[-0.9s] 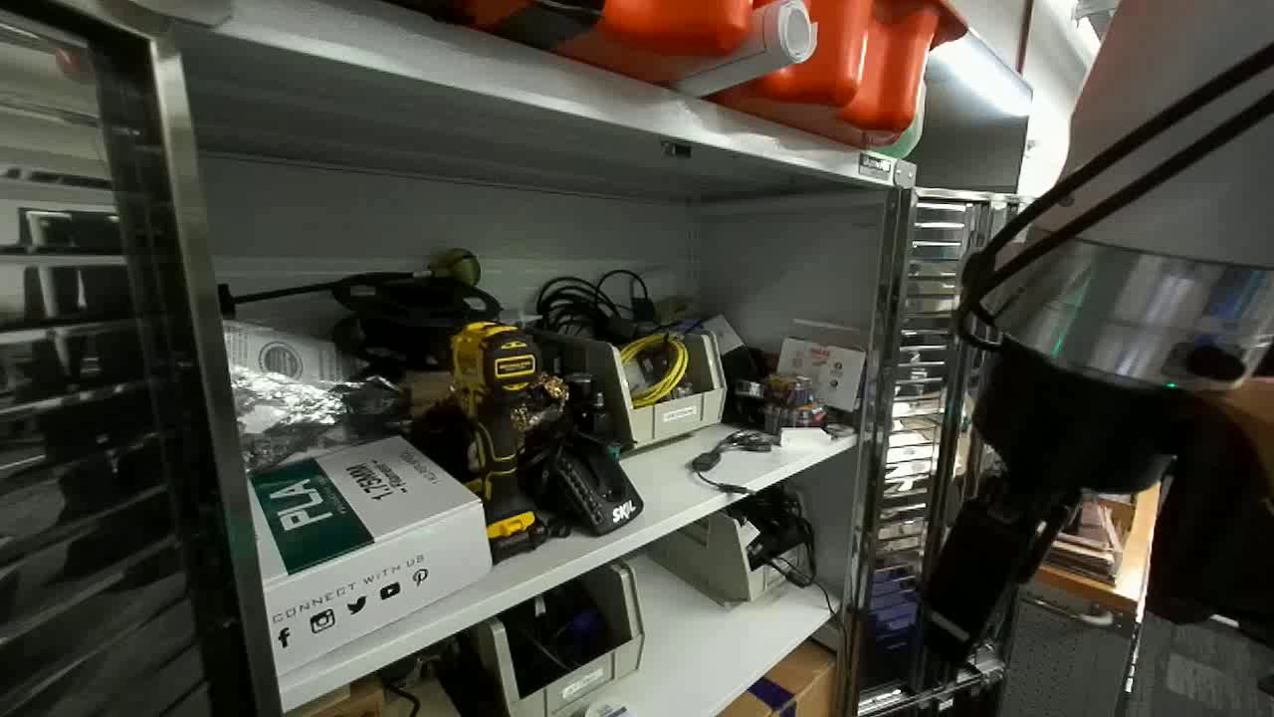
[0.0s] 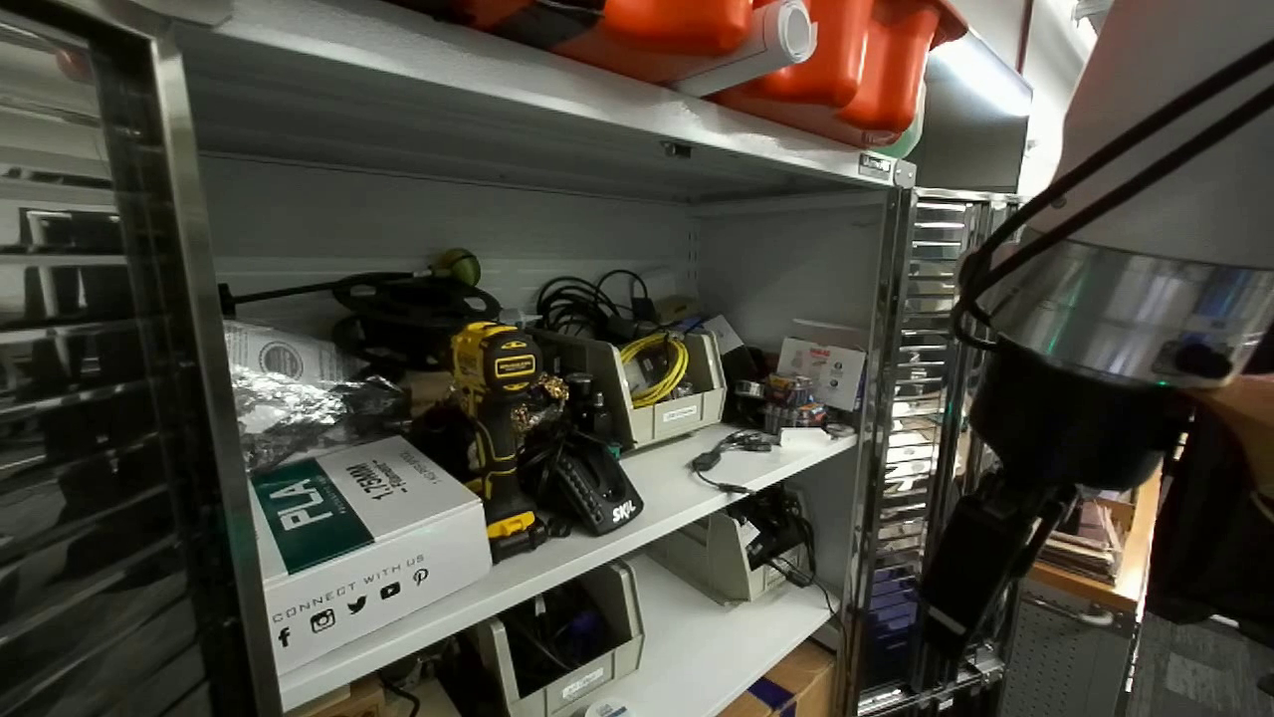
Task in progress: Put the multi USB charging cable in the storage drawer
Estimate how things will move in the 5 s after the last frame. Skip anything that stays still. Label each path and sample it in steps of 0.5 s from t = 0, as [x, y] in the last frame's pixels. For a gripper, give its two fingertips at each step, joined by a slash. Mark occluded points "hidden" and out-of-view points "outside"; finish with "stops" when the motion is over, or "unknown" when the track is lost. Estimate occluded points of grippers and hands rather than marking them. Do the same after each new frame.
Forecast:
black multi USB charging cable: [731, 458] [731, 458] [731, 458] [731, 458] [731, 458] [731, 458] [731, 458] [734, 459] [742, 461] [750, 463] [751, 429]
gripper: [1000, 574]/[943, 646] [955, 509]/[889, 548] [872, 489]/[804, 501] [801, 458]/[735, 453] [763, 448]/[702, 439] [739, 452]/[680, 442] [736, 471]/[677, 460] [726, 477]/[689, 473] [719, 474]/[694, 474] [748, 476]/[722, 480] [754, 420]/[730, 425]

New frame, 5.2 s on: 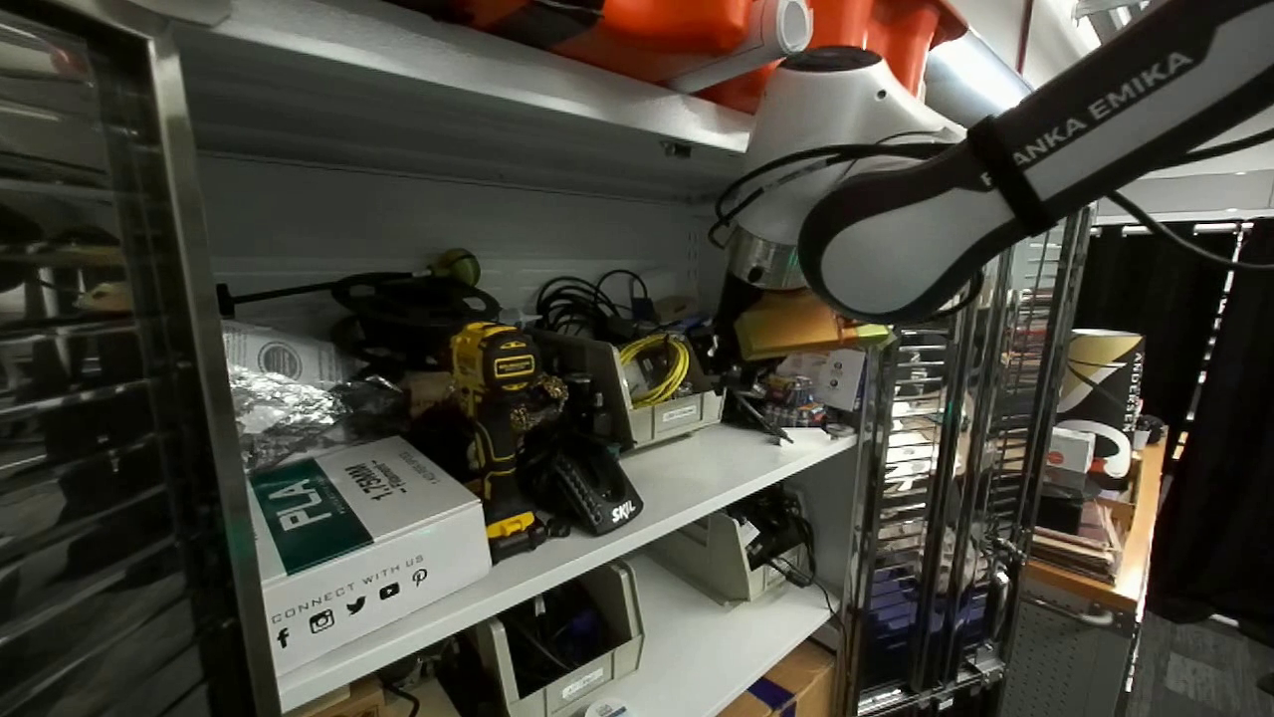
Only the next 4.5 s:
black multi USB charging cable: [751, 408] [706, 330] [666, 339] [629, 353] hidden hidden hidden [649, 366] stops
gripper: [743, 386]/[718, 390] [718, 319]/[694, 319] [687, 319]/[665, 318] [652, 349]/[631, 349] [630, 307]/[610, 308] [641, 329]/[603, 335] [660, 321]/[604, 333] [709, 365]/[646, 378] [799, 523]/[731, 545] [881, 619]/[815, 640]

